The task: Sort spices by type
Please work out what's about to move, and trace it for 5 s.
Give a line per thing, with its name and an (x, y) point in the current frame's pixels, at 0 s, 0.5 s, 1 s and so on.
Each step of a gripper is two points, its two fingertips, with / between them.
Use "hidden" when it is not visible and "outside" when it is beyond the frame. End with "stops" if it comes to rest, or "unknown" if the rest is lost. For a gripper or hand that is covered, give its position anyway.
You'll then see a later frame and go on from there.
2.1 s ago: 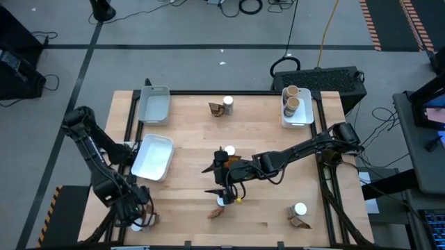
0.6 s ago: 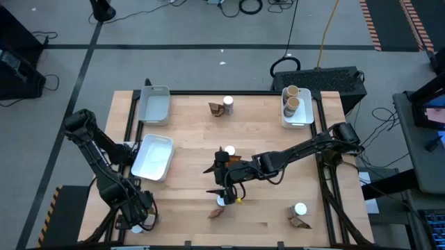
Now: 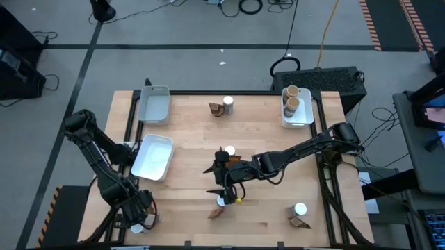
robot's left gripper: (131, 200)/(127, 217) (136, 196)/(133, 213) (136, 200)/(133, 218) (136, 202)/(132, 220) (137, 203)/(133, 220) (136, 198)/(133, 215) (137, 200)/(133, 215) (134, 189)/(130, 204) (146, 177)/(143, 192) (177, 169)/(173, 183) (189, 173)/(183, 186)
robot's right gripper: (206, 190)/(204, 173) (206, 190)/(204, 173) (207, 190)/(205, 173) (207, 190)/(205, 173) (208, 190)/(206, 173) (208, 190)/(206, 173) (208, 190)/(206, 173) (208, 190)/(206, 173) (209, 190)/(206, 173) (216, 184)/(215, 168) (221, 185)/(219, 168)

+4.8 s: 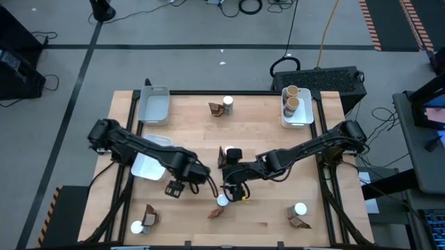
robot's left gripper: (185, 171)/(179, 184) (191, 173)/(184, 188) (191, 170)/(182, 188) (181, 162)/(175, 182) (180, 150)/(177, 172) (177, 135)/(179, 156) (170, 119)/(178, 137) (172, 120)/(179, 140) stops
robot's right gripper: (220, 185)/(219, 168) (221, 185)/(220, 168) (221, 185)/(220, 168) (220, 186)/(219, 169) (210, 185)/(210, 168) (199, 181)/(200, 165) (181, 178)/(185, 163) (178, 181)/(185, 167) (180, 186)/(186, 171) stops

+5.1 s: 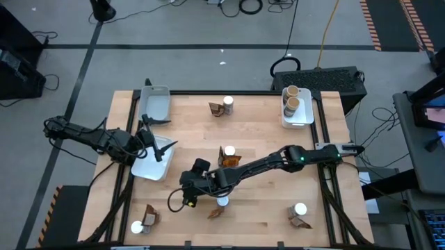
robot's left gripper: (172, 122)/(179, 141) (172, 122)/(179, 141) (172, 122)/(178, 142) (178, 134)/(178, 155) (184, 142)/(182, 163) (187, 145)/(186, 164) (190, 145)/(190, 156) stops
robot's right gripper: (182, 187)/(187, 172) (183, 185)/(187, 174) (183, 183)/(185, 170) (201, 162)/(202, 149) (229, 132)/(233, 120) (268, 122)/(276, 113) (287, 117)/(297, 110) (299, 110)/(310, 106) (300, 108)/(311, 105) (297, 111)/(308, 108) (296, 112)/(307, 110)

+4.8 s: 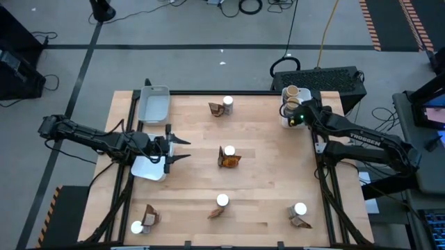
robot's left gripper: (191, 144)/(191, 155) (191, 144)/(191, 155) (191, 144)/(191, 155) (191, 144)/(191, 155) (191, 144)/(191, 155) (192, 149)/(190, 160) (191, 155)/(189, 166) (188, 162)/(185, 174) (192, 158)/(192, 169) (208, 144)/(209, 155) (211, 151)/(213, 159)
robot's right gripper: (298, 111)/(308, 109) (296, 115)/(308, 113) (294, 114)/(307, 111) (291, 109)/(304, 106) (279, 104)/(290, 99) (260, 112)/(267, 105) (232, 140)/(237, 129) (225, 166)/(228, 152) (217, 168)/(218, 153) (226, 148)/(226, 133) (228, 135)/(230, 119)

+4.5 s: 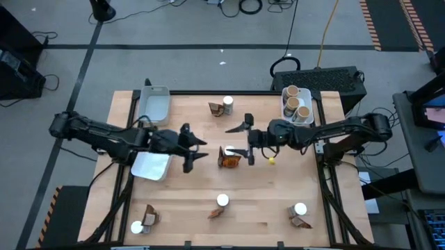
small brown spice pouch: (222, 157) (222, 157) (222, 157) (222, 157) (221, 157) (218, 158) (214, 160) (212, 159) (204, 152) (181, 151) (158, 149)
robot's left gripper: (208, 144)/(209, 155) (211, 151)/(213, 159) (211, 139)/(217, 144) (218, 146)/(223, 152) (214, 147)/(220, 153) (213, 151)/(219, 157) (213, 153)/(218, 158) (215, 157)/(215, 157) (202, 144)/(202, 144) (166, 138)/(166, 138) (153, 143)/(153, 143)
robot's right gripper: (226, 148)/(226, 133) (228, 135)/(230, 119) (240, 139)/(241, 123) (248, 136)/(250, 120) stops

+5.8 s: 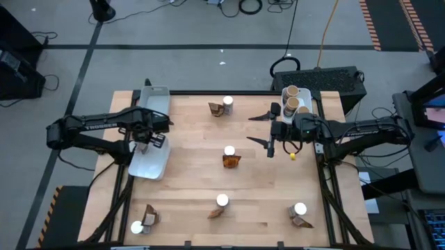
robot's left gripper: (144, 139)/(144, 139) (138, 138)/(139, 138) (144, 139)/(144, 139) (144, 139)/(144, 140) (141, 138)/(147, 140) (142, 141)/(146, 143) (139, 141)/(139, 141) (138, 141)/(139, 142) (138, 140)/(142, 142) (147, 133)/(151, 135) (169, 165)/(172, 167)

